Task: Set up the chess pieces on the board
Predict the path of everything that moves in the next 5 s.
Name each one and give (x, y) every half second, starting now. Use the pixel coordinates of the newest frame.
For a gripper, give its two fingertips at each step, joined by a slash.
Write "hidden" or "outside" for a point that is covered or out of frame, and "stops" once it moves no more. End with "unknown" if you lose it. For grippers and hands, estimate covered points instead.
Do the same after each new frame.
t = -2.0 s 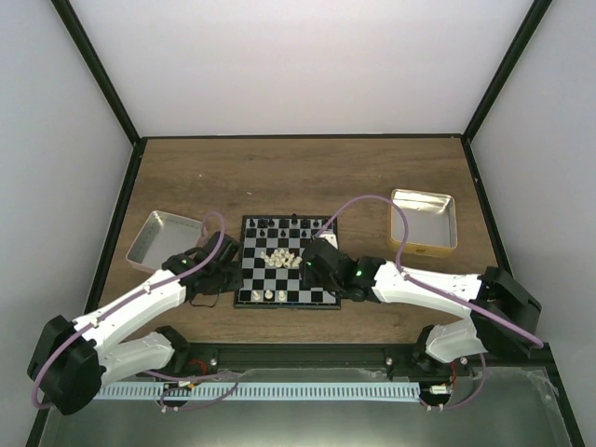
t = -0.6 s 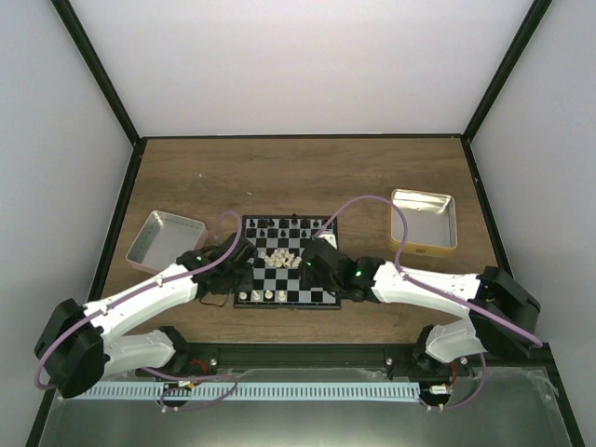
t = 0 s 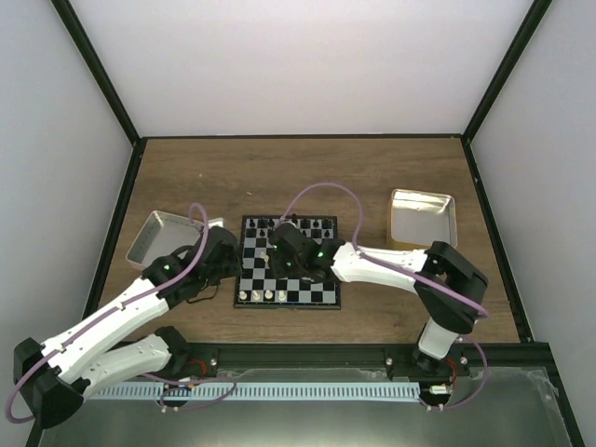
right gripper: (271, 266)/(277, 275) (267, 266)/(274, 274) (267, 265)/(275, 270) (269, 264)/(275, 270) (270, 265)/(276, 269) (279, 270)/(285, 274) (296, 292)/(302, 296) (301, 297)/(307, 301) (302, 298)/(308, 302) (295, 285)/(303, 291) (283, 265)/(290, 270)

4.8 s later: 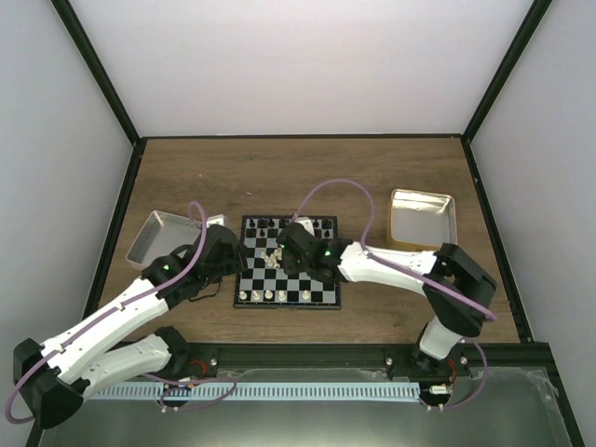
left gripper: (246, 261)/(245, 270) (246, 261)/(245, 270) (246, 261)/(245, 270) (246, 261)/(245, 270) (246, 261)/(245, 270) (247, 261)/(245, 270) (250, 261)/(249, 271) (251, 261)/(250, 271) (253, 260)/(251, 270) (263, 258)/(261, 268) (271, 253)/(267, 260)
right gripper: (284, 265)/(292, 271) (279, 264)/(287, 269) (280, 262)/(287, 268) (279, 261)/(286, 265) (280, 260)/(285, 264) (286, 259)/(291, 263) (317, 280)/(322, 284) (323, 288)/(329, 292) (323, 289)/(329, 293) (324, 286)/(330, 291) (326, 283)/(331, 288)

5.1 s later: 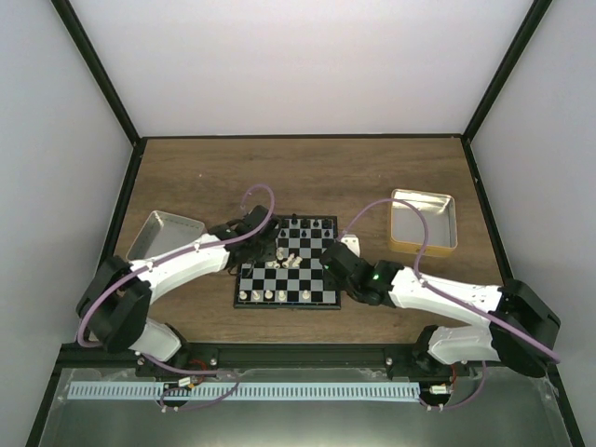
left gripper: (271, 252)/(267, 260) (269, 253)/(266, 260) (267, 254)/(264, 260) (259, 261)/(256, 267) (248, 275)/(245, 280) (247, 279)/(244, 284) (249, 277)/(245, 284) (257, 265)/(254, 273) (271, 253)/(267, 261) stops
right gripper: (326, 283)/(332, 288) (326, 283)/(332, 288) (326, 283)/(332, 288) (326, 283)/(332, 288) (326, 283)/(332, 288) (326, 283)/(332, 288) (325, 282)/(332, 288) (329, 279)/(334, 287) (340, 275)/(344, 284) stops

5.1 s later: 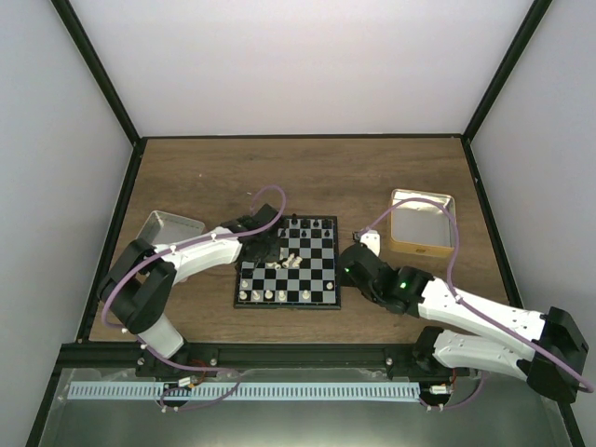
left gripper: (272, 254)/(267, 262) (270, 257)/(266, 263) (265, 264)/(262, 269) (262, 276)/(258, 282) (261, 278)/(257, 283) (262, 276)/(258, 282) (264, 268)/(260, 275) (265, 261)/(261, 268) (269, 261)/(265, 268) (273, 262)/(268, 268) (275, 263)/(271, 270)
right gripper: (339, 275)/(343, 284) (338, 276)/(342, 285) (338, 276)/(342, 285) (337, 277)/(341, 286) (337, 277)/(341, 286) (337, 276)/(341, 286) (338, 275)/(341, 285) (340, 267)/(343, 279) (343, 260)/(345, 273) (346, 253)/(346, 268) (344, 254)/(345, 269)

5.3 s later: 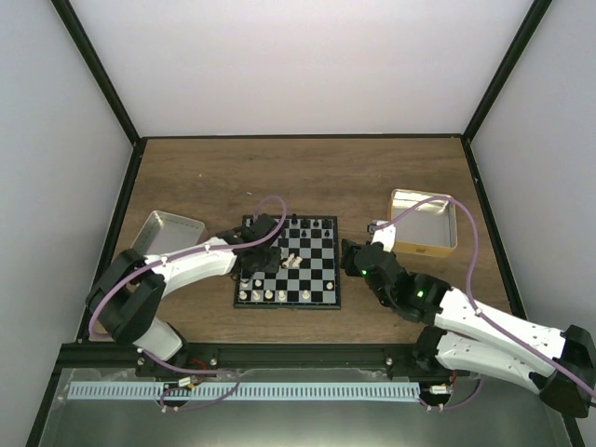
left gripper: (277, 264)/(272, 271) (276, 263)/(272, 269) (273, 263)/(268, 269) (273, 264)/(269, 270) (274, 264)/(270, 271) (275, 266)/(270, 272) (274, 271)/(269, 276) (273, 273)/(268, 277) (273, 280)/(268, 285) (273, 281)/(267, 287) (278, 275)/(272, 282)

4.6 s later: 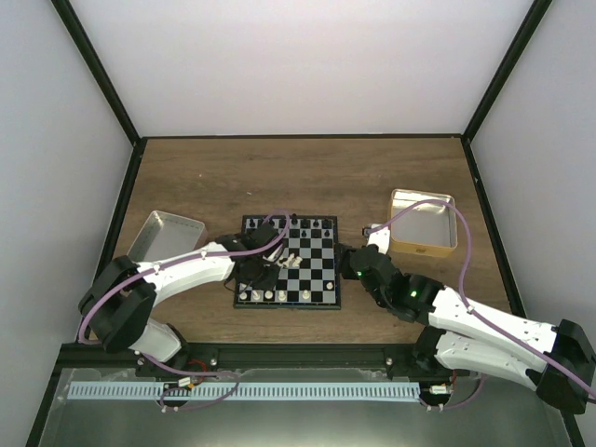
left gripper: (273, 281)/(267, 287) (278, 273)/(272, 280) (278, 262)/(271, 268) (277, 258)/(272, 264) (276, 259)/(272, 264) (276, 260)/(271, 264) (284, 271)/(279, 276) (290, 284)/(285, 289) (291, 287)/(286, 291) (297, 287)/(291, 291) (297, 287)/(292, 291)

